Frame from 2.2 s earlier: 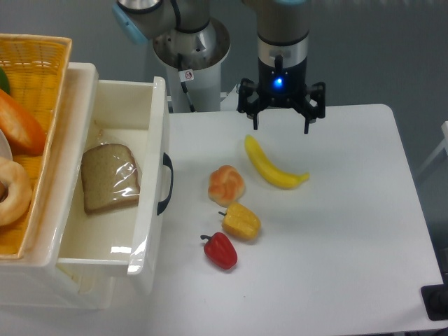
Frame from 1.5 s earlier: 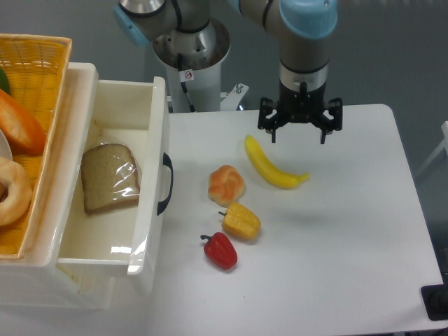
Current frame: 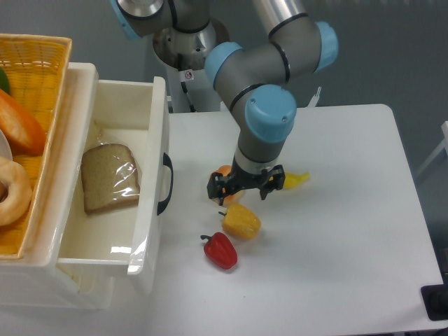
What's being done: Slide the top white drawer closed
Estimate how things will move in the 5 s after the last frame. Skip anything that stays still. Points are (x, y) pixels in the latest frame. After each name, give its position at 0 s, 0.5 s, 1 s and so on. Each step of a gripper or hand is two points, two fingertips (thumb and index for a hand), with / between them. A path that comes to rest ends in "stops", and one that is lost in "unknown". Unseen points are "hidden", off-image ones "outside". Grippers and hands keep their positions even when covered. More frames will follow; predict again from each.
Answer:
white drawer with black handle: (118, 175) (115, 175) (112, 175) (104, 175) (97, 175) (92, 174) (88, 174) stops
plastic-wrapped bread slice: (110, 178) (107, 178) (104, 178) (91, 176) (84, 176) hidden hidden hidden hidden hidden hidden
gripper: (262, 194)/(223, 200) (233, 205)/(194, 207) (218, 207)/(178, 208) (208, 209)/(167, 207) (191, 209)/(150, 206) (177, 210)/(135, 205) (175, 209)/(133, 204) (174, 208)/(131, 202) (172, 208)/(130, 202) (285, 196)/(241, 198) (381, 126)/(339, 134)

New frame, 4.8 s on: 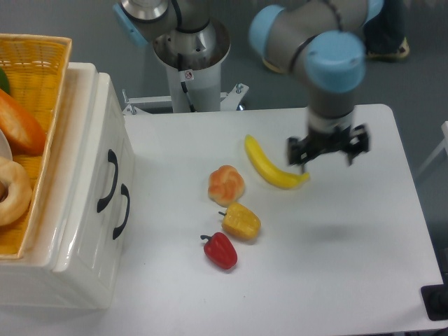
white drawer with black handle: (86, 174) (86, 174) (98, 175) (114, 174) (118, 174) (118, 174) (118, 174) (118, 174) (115, 174) (95, 173) (85, 173)
plastic-wrapped bread slice: hidden hidden (83, 176) (105, 177) (111, 179) (113, 186) (113, 187) (120, 171) (149, 175) (145, 182) (198, 214)
red bell pepper: (221, 251) (221, 251) (221, 251) (221, 251) (221, 251) (221, 251) (221, 251) (221, 251) (221, 251) (221, 251) (241, 245)
human hand: outside (110, 252)/(106, 220) (130, 209)/(130, 190) (95, 193)/(107, 183) (97, 181)/(121, 170) (109, 167)/(130, 166) (108, 170)/(131, 164) (105, 171)/(119, 151) (137, 199)/(153, 183) (150, 218)/(163, 205) (203, 247)/(218, 237)
gripper: (349, 159)/(306, 167) (405, 85)/(362, 93) (423, 8)/(382, 10) outside outside stops

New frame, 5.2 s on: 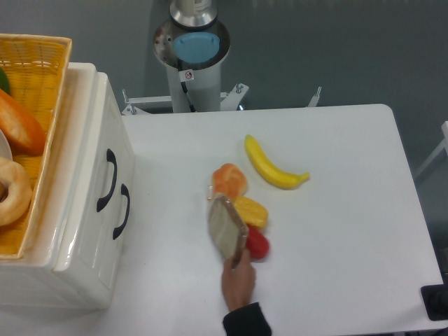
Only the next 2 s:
plastic-wrapped bread slice: (227, 230) (256, 230) (245, 232) (240, 233) (240, 233)
knotted bread roll: (229, 183) (244, 180) stops
yellow bell pepper: (249, 213) (279, 208) (286, 206) stops
red bell pepper: (252, 242) (285, 237) (295, 237) (302, 239) (302, 239)
human hand: (229, 260)/(246, 251) (259, 259)/(285, 246) (230, 284)/(254, 265) (200, 314)/(223, 292) outside

